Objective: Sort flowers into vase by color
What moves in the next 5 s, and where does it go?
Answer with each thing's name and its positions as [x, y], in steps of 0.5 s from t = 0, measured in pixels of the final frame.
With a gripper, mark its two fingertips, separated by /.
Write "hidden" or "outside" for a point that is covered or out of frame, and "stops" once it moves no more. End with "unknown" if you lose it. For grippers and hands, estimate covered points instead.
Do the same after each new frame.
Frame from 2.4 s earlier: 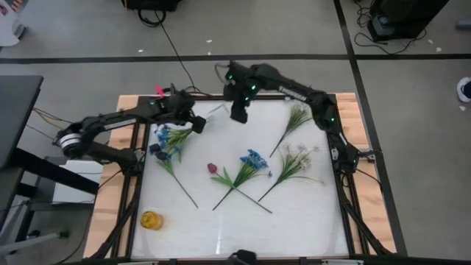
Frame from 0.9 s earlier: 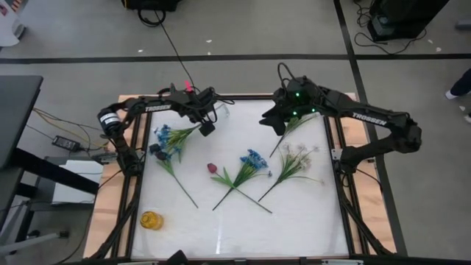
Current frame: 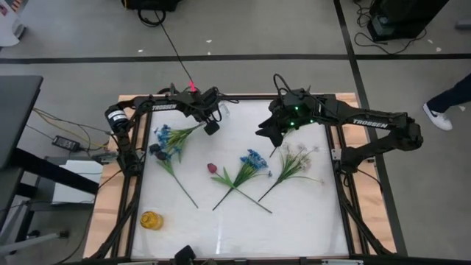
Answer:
blue flower bunch with dark buds: [174, 138] [174, 138] [174, 138] [168, 140] [159, 137] [160, 118] [162, 97] [148, 93] [150, 92] [157, 91] [161, 90]
clear glass vase: [220, 113] [220, 113] [220, 113] [210, 116] hidden hidden hidden hidden hidden hidden hidden
red tulip: [173, 174] [173, 174] [173, 174] [170, 177] [158, 181] stops
robot's left gripper: [203, 114]/[212, 125] [204, 117]/[210, 127] [205, 120]/[207, 124] [193, 122]/[194, 128] [180, 121]/[180, 127] [190, 110]/[189, 116] [192, 101]/[189, 107] [173, 113]/[169, 117] [163, 111]/[157, 114] [168, 110]/[162, 113] [172, 107]/[163, 113]
robot's right gripper: [256, 134]/[258, 128] [254, 136]/[257, 130] [254, 136]/[256, 132] [255, 139]/[256, 135] [255, 143]/[256, 138] [256, 146]/[256, 140] [257, 147]/[256, 141] [255, 145]/[255, 139] stops

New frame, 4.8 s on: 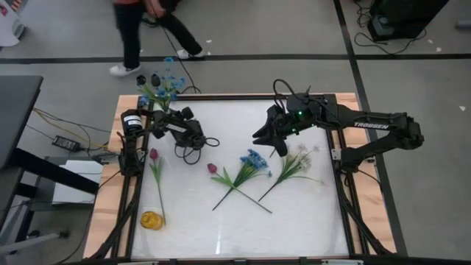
blue flower bunch with dark buds: [161, 90] [164, 91] [170, 93] [172, 94] stops
robot's left gripper: [169, 109]/[162, 113] [176, 106]/[165, 114] [179, 108]/[170, 119] [179, 109]/[170, 120] [189, 114]/[180, 125] [209, 132]/[204, 146] [228, 138]/[231, 148] [222, 154]/[226, 162] [220, 156]/[225, 161] [202, 168]/[210, 171] [197, 182]/[201, 185]
robot's right gripper: [253, 144]/[253, 138] [253, 143]/[253, 138] [253, 143]/[252, 137] [252, 139]/[251, 134] [251, 134]/[251, 129] [251, 124]/[252, 120] [252, 117]/[253, 114] [253, 117]/[255, 115] [263, 134]/[265, 131] [264, 157]/[266, 153] [258, 165]/[261, 163]

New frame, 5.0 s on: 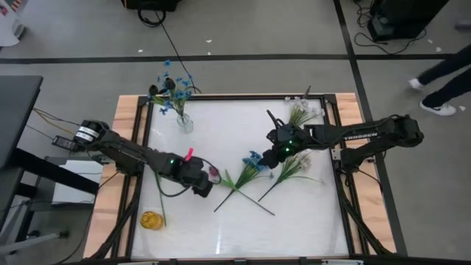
red tulip: [237, 189] [237, 189] [237, 189] [236, 190] [235, 191] [233, 192] [215, 197] stops
blue flower bunch: [247, 174] [247, 174] [247, 174] [245, 175] [242, 175] [240, 170] [236, 143] [235, 134] [221, 120] [192, 103] [163, 110]
robot's left gripper: [197, 182]/[201, 185] [197, 199]/[200, 201] [197, 197]/[200, 201] [207, 185]/[209, 189] [209, 181]/[212, 186] [216, 170]/[221, 177] [224, 157]/[229, 163] [233, 149]/[236, 154] [228, 131]/[228, 132] [197, 115]/[198, 116] [175, 117]/[176, 117]
robot's right gripper: [258, 165]/[261, 163] [257, 182]/[262, 181] [273, 198]/[280, 198] [247, 185]/[252, 187] [241, 178]/[246, 181] [240, 169]/[241, 169] [236, 148]/[236, 148] [232, 142]/[232, 142] [233, 140]/[235, 137] [248, 132]/[250, 127] [260, 126]/[262, 121]

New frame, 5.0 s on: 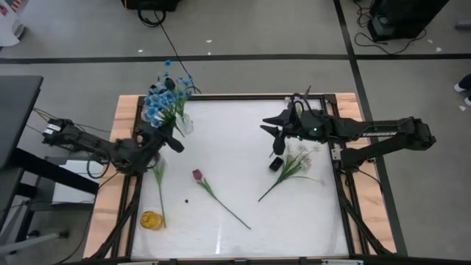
blue flower bunch: [163, 110] [158, 101] [155, 95] [159, 97] [161, 96] [167, 95] [174, 99] [177, 101] [178, 104] [179, 106] [180, 109]
robot's left gripper: [175, 117]/[176, 117] [165, 100]/[166, 100] [169, 98]/[169, 99] [171, 100]/[171, 100] [171, 99]/[172, 99] [179, 100]/[179, 100] [182, 104]/[183, 105] [180, 104]/[186, 108] [184, 110]/[194, 119] [173, 111]/[185, 121] [161, 121]/[173, 129]
robot's right gripper: [260, 126]/[262, 121] [264, 115]/[267, 110] [266, 112]/[268, 107] [266, 111]/[268, 106] [265, 112]/[268, 107] [265, 112]/[268, 107] [265, 113]/[268, 107] [266, 114]/[268, 108] [268, 118]/[270, 114] [274, 141]/[277, 137] [270, 156]/[274, 151]

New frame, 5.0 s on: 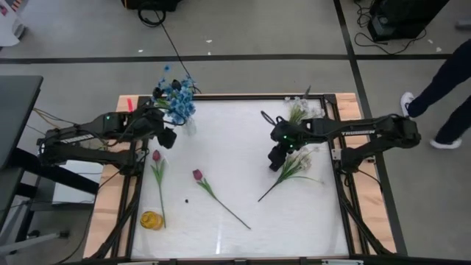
robot's left gripper: [161, 121]/[173, 129] [172, 147]/[182, 152] [179, 160]/[189, 164] [191, 162]/[200, 167] [197, 170]/[203, 176] [195, 171]/[202, 178] [195, 174]/[201, 180] [191, 175]/[199, 180] [176, 192]/[185, 193] [154, 184]/[165, 184] [156, 180]/[164, 179]
robot's right gripper: [270, 156]/[274, 151] [275, 168]/[278, 163] [277, 173]/[277, 166] [288, 164]/[288, 164] [320, 129]/[320, 129] [344, 122]/[347, 122] [329, 127]/[342, 126] [296, 124]/[305, 124] [275, 133]/[283, 131] [265, 142]/[273, 139] [262, 147]/[270, 144]

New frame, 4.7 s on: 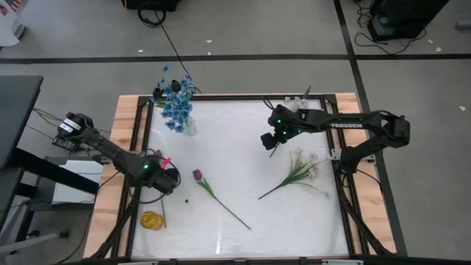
red tulip: [160, 183] [161, 183] [172, 192] [177, 201] [156, 204] [132, 204] [136, 205] [143, 200] [150, 202] [158, 203] [162, 204]
yellow glass vase: [152, 220] [152, 220] [152, 220] [152, 220] [152, 220] [152, 220] [152, 219] [155, 217] [158, 214] [162, 211] [164, 209]
robot's left gripper: [152, 180]/[163, 179] [157, 180]/[163, 179] [171, 185]/[171, 185] [183, 201]/[183, 201] [164, 200]/[164, 200] [139, 208]/[139, 208] [145, 209]/[145, 210] [151, 201]/[151, 201] [152, 196]/[152, 198] [153, 200]/[152, 211] [161, 199]/[159, 215]
robot's right gripper: [262, 145]/[270, 142] [263, 149]/[270, 145] [263, 151]/[269, 147] [260, 168]/[267, 164] [249, 175]/[256, 175] [252, 182]/[259, 183] [251, 181]/[258, 183] [249, 182]/[256, 184] [248, 184]/[255, 186] [244, 182]/[248, 181] [222, 199]/[226, 194]

